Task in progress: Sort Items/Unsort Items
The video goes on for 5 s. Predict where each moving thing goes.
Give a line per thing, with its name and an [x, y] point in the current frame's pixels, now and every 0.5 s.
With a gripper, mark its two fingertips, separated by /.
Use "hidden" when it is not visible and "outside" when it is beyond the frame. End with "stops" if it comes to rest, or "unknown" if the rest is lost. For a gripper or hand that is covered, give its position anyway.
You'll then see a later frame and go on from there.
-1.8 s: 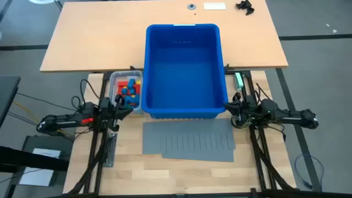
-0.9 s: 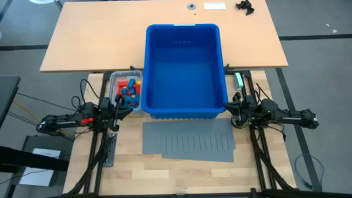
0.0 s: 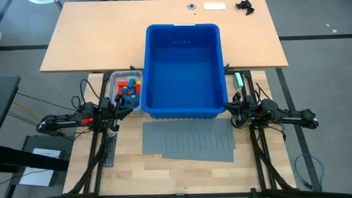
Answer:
robot's left gripper: [133, 110]/[133, 111] [133, 110]/[133, 111] [133, 110]/[132, 110] [125, 105]/[125, 106] [126, 105]/[126, 105] [128, 102]/[128, 102] [119, 96]/[119, 96] [121, 97]/[121, 98] [122, 97]/[122, 98] [122, 96]/[122, 96] [120, 95]/[120, 95]

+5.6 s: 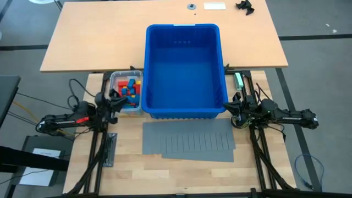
robot's left gripper: [128, 99]/[128, 99] [132, 100]/[132, 101] [140, 99]/[140, 100] [149, 123]/[149, 124] [148, 140]/[148, 140] [141, 140]/[142, 140] [145, 141]/[145, 141] [144, 139]/[146, 142] [144, 138]/[148, 141] [144, 138]/[148, 140] [140, 140]/[144, 142]
robot's right gripper: [222, 104]/[222, 104] [222, 104]/[222, 104] [222, 104]/[222, 104] [222, 104]/[222, 104] [222, 104]/[222, 104] [222, 104]/[222, 104] [232, 98]/[232, 97] [228, 102]/[228, 102] [220, 126]/[220, 126] [231, 145]/[232, 144] [235, 145]/[241, 141]

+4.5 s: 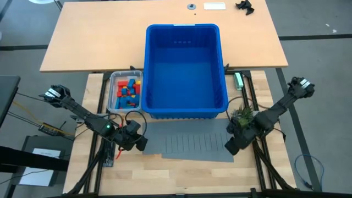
long gray slotted divider: [188, 136] [188, 136] [188, 136] [188, 136] [189, 136] [190, 138] [190, 140] [190, 141] [190, 143] [177, 144] [175, 144]
robot's left gripper: [144, 138]/[148, 140] [140, 140]/[144, 142] [140, 141]/[144, 142] [141, 140]/[145, 141] [143, 140]/[147, 141] [145, 141]/[148, 143] [145, 141]/[148, 143] [145, 140]/[149, 143] [145, 143]/[148, 145] [145, 146]/[147, 149] [143, 147]/[145, 150]
robot's right gripper: [231, 145]/[232, 144] [235, 145]/[241, 141] [233, 144]/[239, 141] [232, 143]/[238, 141] [230, 144]/[235, 142] [230, 146]/[235, 143] [232, 152]/[235, 149] [232, 153]/[235, 150] [233, 157]/[235, 154] [233, 154]/[236, 151] [228, 156]/[232, 153]

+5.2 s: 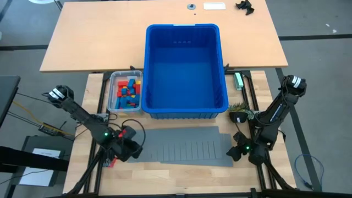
long gray slotted divider: [174, 144] [174, 144] [177, 144] [177, 144] [179, 146] [182, 149] [182, 154] [181, 158] [179, 156] [174, 147] [164, 126]
robot's left gripper: [134, 144]/[138, 146] [127, 147]/[132, 150] [129, 147]/[135, 149] [132, 146]/[137, 149] [133, 146]/[138, 150] [135, 147]/[140, 151] [138, 146]/[142, 153] [145, 140]/[148, 149] [160, 140]/[161, 149] [167, 152]/[167, 155] [156, 142]/[156, 142]
robot's right gripper: [227, 154]/[231, 151] [223, 150]/[228, 146] [220, 149]/[225, 145] [218, 150]/[223, 146] [218, 153]/[221, 150] [217, 155]/[218, 153] [217, 160]/[217, 160] [220, 158]/[220, 157] [219, 156]/[219, 156] [219, 156]/[219, 156] [221, 152]/[219, 146]

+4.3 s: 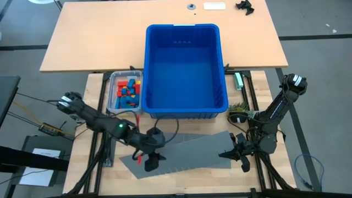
large blue plastic bin: [184, 71] [184, 71] [184, 71] [184, 71] [184, 71] [182, 70] [178, 68] [175, 66] [177, 62] [179, 58] [180, 57]
long gray slotted divider: [178, 155] [168, 134] [158, 113] [152, 98] [151, 93] [151, 91] [150, 90] [150, 90] [150, 90] [150, 90] [147, 82]
robot's left gripper: [166, 150]/[166, 158] [163, 149]/[163, 149] [143, 123]/[143, 123] [134, 99]/[135, 100] [133, 96]/[134, 97] [135, 98]/[135, 98] [135, 97]/[135, 98] [134, 96]/[135, 97] [134, 96]/[134, 97] [134, 97]/[134, 97] [126, 80]/[126, 81]
robot's right gripper: [219, 156]/[219, 156] [218, 153]/[217, 151] [220, 141]/[220, 130] [201, 120]/[203, 110] [191, 106]/[191, 98] [197, 115]/[196, 108] [198, 106]/[197, 103] [206, 93]/[205, 90] [214, 80]/[213, 76] [213, 82]/[214, 72] [185, 90]/[189, 81]

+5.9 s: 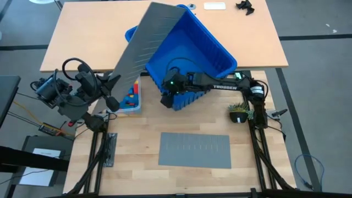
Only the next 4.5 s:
long gray slotted divider: [139, 57] [141, 59] [141, 59] [142, 61] [142, 61] [143, 63] [145, 67] [146, 71] [148, 76] [147, 74]
clear tub of colored blocks: [124, 93] [124, 93] [124, 93] [124, 93] [124, 93] [124, 93] [125, 98] [126, 104] [128, 110] [128, 111]
robot's left gripper: [120, 75]/[120, 75] [121, 76]/[121, 76] [121, 76]/[121, 76] [122, 77]/[122, 78] [122, 78]/[123, 78] [123, 78]/[123, 79] [123, 79]/[123, 79] [123, 79]/[123, 79] [129, 87]/[129, 87] [131, 88]/[131, 88]
robot's right gripper: [162, 96]/[166, 89] [175, 93]/[175, 93] [164, 90]/[167, 86] [162, 93]/[166, 86] [168, 97]/[171, 92] [182, 92]/[184, 89] [193, 92]/[194, 90] [203, 97]/[204, 94] [211, 94]/[210, 91] [210, 93]/[210, 88]

